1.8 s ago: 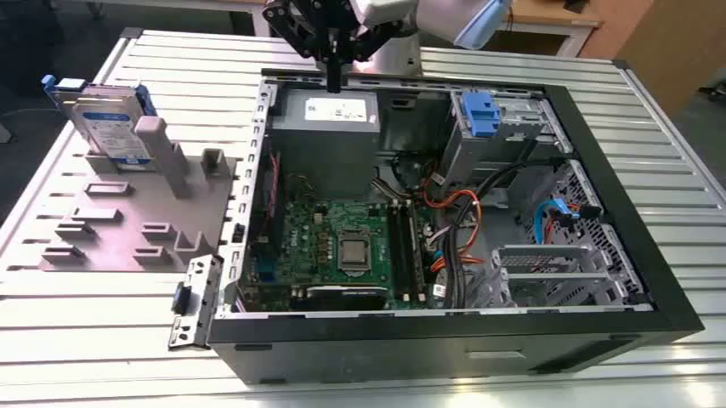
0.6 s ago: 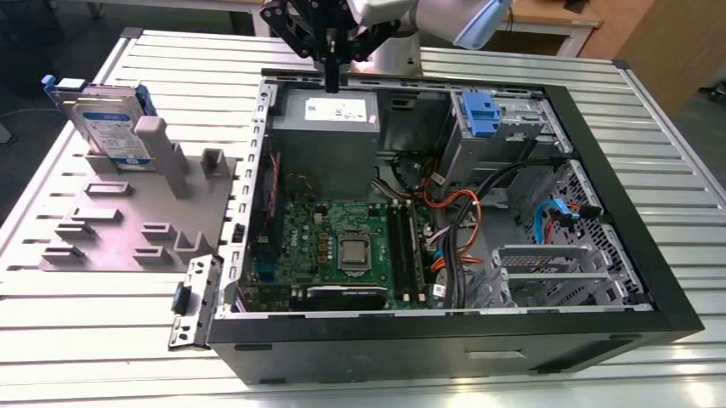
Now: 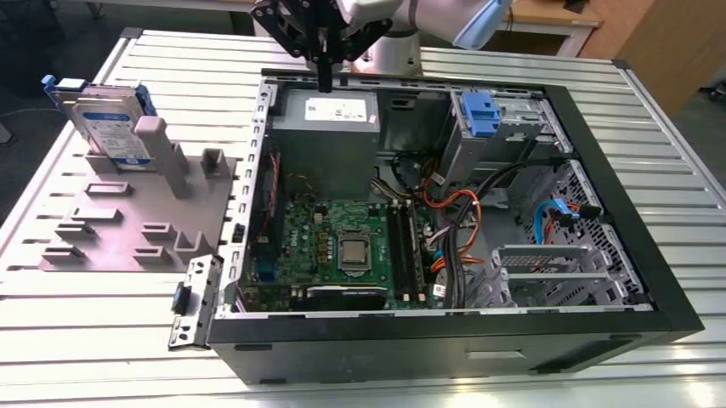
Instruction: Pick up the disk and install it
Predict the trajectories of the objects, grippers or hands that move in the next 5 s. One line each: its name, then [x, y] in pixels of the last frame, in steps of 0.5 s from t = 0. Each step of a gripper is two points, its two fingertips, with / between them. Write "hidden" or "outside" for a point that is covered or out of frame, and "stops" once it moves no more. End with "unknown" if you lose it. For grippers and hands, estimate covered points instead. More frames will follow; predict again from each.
gripper: [329, 88]/[329, 88] [326, 88]/[325, 87] [326, 88]/[325, 87] [325, 88]/[324, 87] [321, 87]/[321, 87] [319, 87]/[319, 87] stops

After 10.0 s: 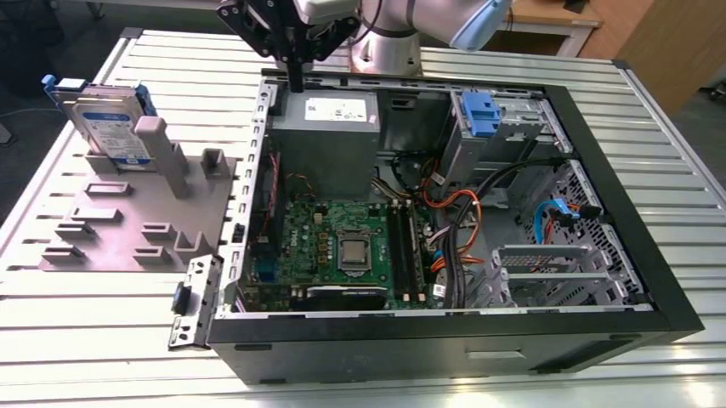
gripper: [302, 87]/[301, 87] [301, 87]/[300, 87] [298, 88]/[298, 87] [297, 88]/[296, 87] [294, 87]/[293, 87] [289, 87]/[288, 87] [286, 87]/[285, 87] stops

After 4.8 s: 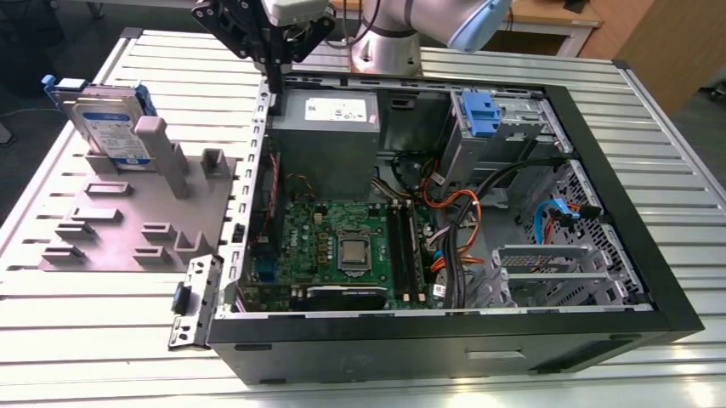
gripper: [282, 88]/[282, 88] [281, 89]/[281, 88] [276, 92]/[276, 92] [276, 92]/[275, 92] [275, 93]/[274, 93] [275, 93]/[274, 93] [271, 94]/[271, 93] stops

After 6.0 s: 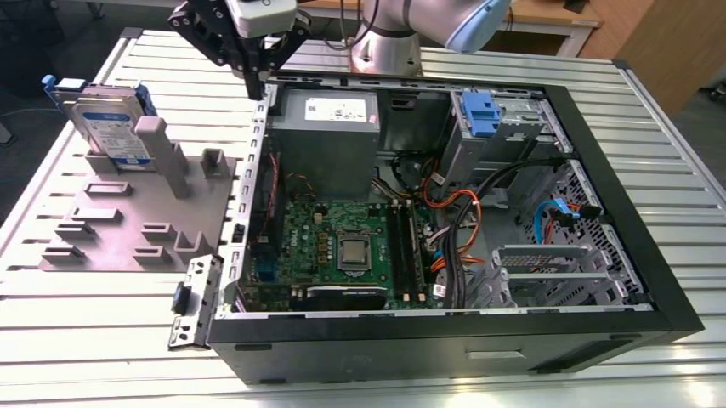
gripper: [262, 95]/[262, 95] [257, 94]/[257, 94] [256, 94]/[255, 94] [255, 94]/[254, 94] [253, 95]/[253, 95] [252, 95]/[251, 95] [249, 95]/[249, 95] [246, 95]/[246, 95] stops

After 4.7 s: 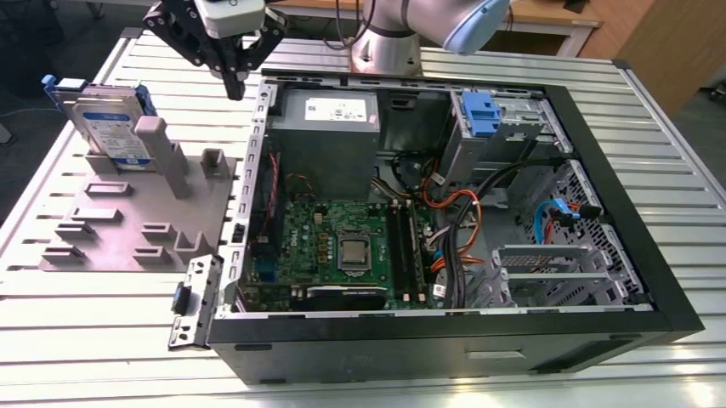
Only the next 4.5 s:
gripper: [241, 95]/[241, 95] [241, 95]/[240, 95] [236, 94]/[236, 94] [233, 94]/[232, 94] [232, 93]/[232, 93] [232, 93]/[231, 93] [232, 93]/[231, 93] [230, 93]/[229, 93] [222, 92]/[221, 92] [213, 90]/[212, 90]

